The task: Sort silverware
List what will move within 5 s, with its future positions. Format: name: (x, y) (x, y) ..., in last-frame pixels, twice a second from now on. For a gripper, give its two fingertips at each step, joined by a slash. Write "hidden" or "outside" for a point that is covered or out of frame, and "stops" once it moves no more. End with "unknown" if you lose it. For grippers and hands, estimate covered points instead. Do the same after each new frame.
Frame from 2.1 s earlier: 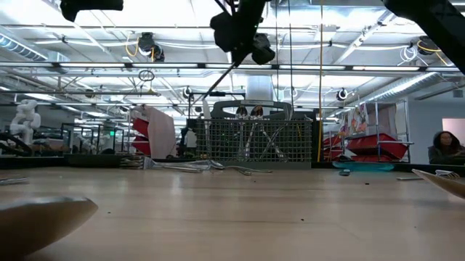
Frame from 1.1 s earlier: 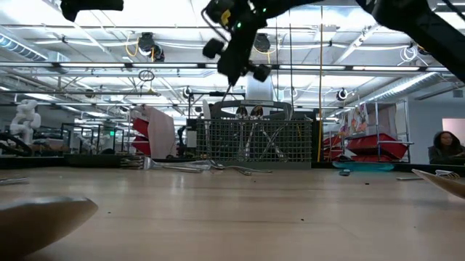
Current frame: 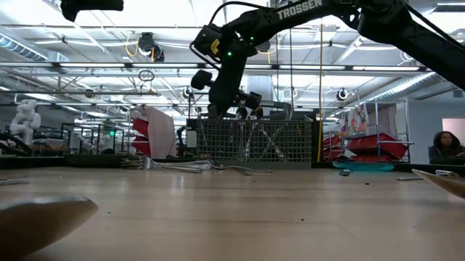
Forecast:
robot's left gripper: (125, 8)/(125, 5) (125, 8)/(125, 5) (125, 8)/(126, 5) outside outside (5, 27)/outside (36, 32)/(29, 18) (35, 35)/(28, 22) (70, 40)/(66, 30) (140, 34)/(139, 28) (182, 25)/(184, 20)
robot's right gripper: (223, 114)/(221, 114) (226, 115)/(220, 111) (235, 88)/(227, 81) (289, 0)/outside outside outside/(345, 12) outside/(455, 86) outside outside outside outside

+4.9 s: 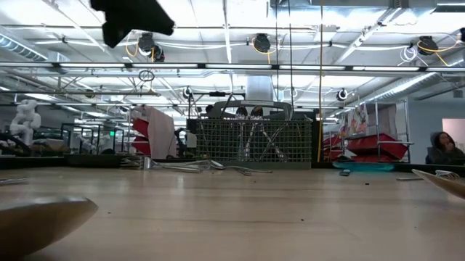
silver table knife: hidden hidden hidden hidden hidden hidden hidden hidden hidden (442, 130) (403, 129)
silver fork: hidden hidden hidden hidden hidden hidden hidden hidden hidden (452, 123) (424, 131)
silver spoon: (446, 184) (446, 184) (446, 184) (446, 184) (446, 184) (446, 184) (446, 184) (446, 184) (443, 184) (429, 183) (430, 183)
robot's left gripper: (174, 30)/(175, 25) (195, 19)/(196, 14) (195, 19)/(197, 14) (197, 14)/(198, 10) (197, 15)/(198, 11) (196, 16)/(197, 12) (196, 16)/(197, 12) (194, 22)/(195, 18) (194, 22)/(195, 18) (198, 13)/(199, 9) (198, 12)/(199, 8)
robot's right gripper: outside outside outside outside outside outside outside outside outside outside (432, 144)/(432, 144)

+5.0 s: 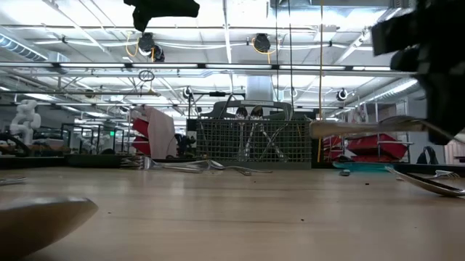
silver table knife: (403, 128) (403, 146) (358, 116) (300, 87) (261, 69) (235, 82) (223, 102) (222, 108) (221, 115) (220, 118) (219, 120)
silver fork: (425, 128) (408, 169) (353, 172) (349, 172) stops
robot's left gripper: (198, 12)/(199, 8) (198, 12)/(199, 8) (198, 12)/(199, 8) outside outside outside outside outside outside stops
robot's right gripper: (436, 142)/(436, 142) (432, 148)/(432, 148) (375, 115)/(375, 115) (310, 87)/(310, 87) (264, 64)/(264, 64) (239, 80)/(239, 80) (231, 91)/(231, 91) (229, 98)/(229, 98) (231, 103)/(231, 103) (229, 106)/(229, 106) (226, 105)/(223, 104)

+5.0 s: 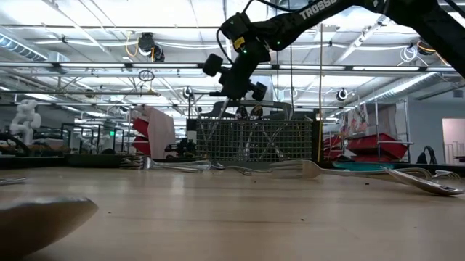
silver fork: (349, 172) (349, 172) (349, 172) (349, 172) (349, 172) (346, 171) (334, 164) (295, 96) (265, 46) (261, 82) (262, 104)
robot's right gripper: (226, 104)/(222, 102) (237, 58)/(234, 54) (270, 77)/(269, 75) (339, 101)/(338, 103) (331, 137)/(335, 143) (313, 163)/(319, 164) (314, 182)/(314, 182) (257, 66)/(257, 66) (269, 38)/(269, 38) (258, 72)/(258, 72) (258, 89)/(258, 89)

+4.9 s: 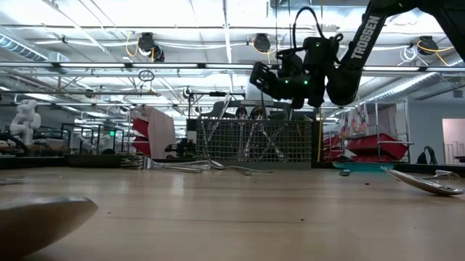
silver fork: (262, 101) (262, 117) (264, 125) (266, 131) stops
robot's left gripper: outside outside outside outside outside outside outside outside outside (208, 7)/(209, 3) (208, 10)/(208, 6)
robot's right gripper: (258, 86)/(258, 86) (257, 89)/(261, 92) (258, 74)/(267, 81) (315, 95)/(324, 97) (338, 138)/(349, 138) (338, 167)/(351, 167) (344, 182)/(345, 182) (333, 170)/(333, 170) (335, 154)/(335, 154) (337, 154)/(337, 154) (332, 166)/(332, 166)

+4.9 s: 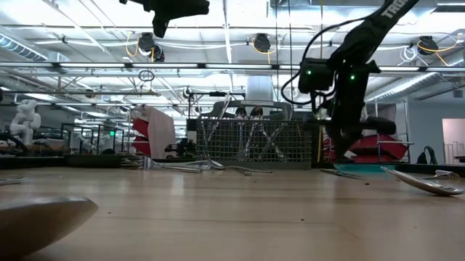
silver table knife: (341, 174) (336, 175) (332, 176) (331, 177) (331, 177) (331, 177) (331, 177) (325, 173) stops
robot's left gripper: (208, 10)/(209, 5) (205, 19)/(205, 15) (211, 37)/(212, 33) (249, 72)/(249, 71) (279, 107)/(279, 107) (275, 162)/(275, 162) (271, 168)/(271, 168) (257, 185)/(257, 185) (250, 194)/(250, 194) stops
robot's right gripper: (337, 160)/(337, 160) (302, 177)/(302, 177) (276, 163)/(276, 163) (314, 110)/(314, 110) (357, 90)/(357, 90) (366, 86)/(366, 87) (368, 85)/(368, 85) (377, 89)/(377, 89) (392, 144)/(408, 152) (359, 154)/(368, 156) (339, 159)/(345, 161)

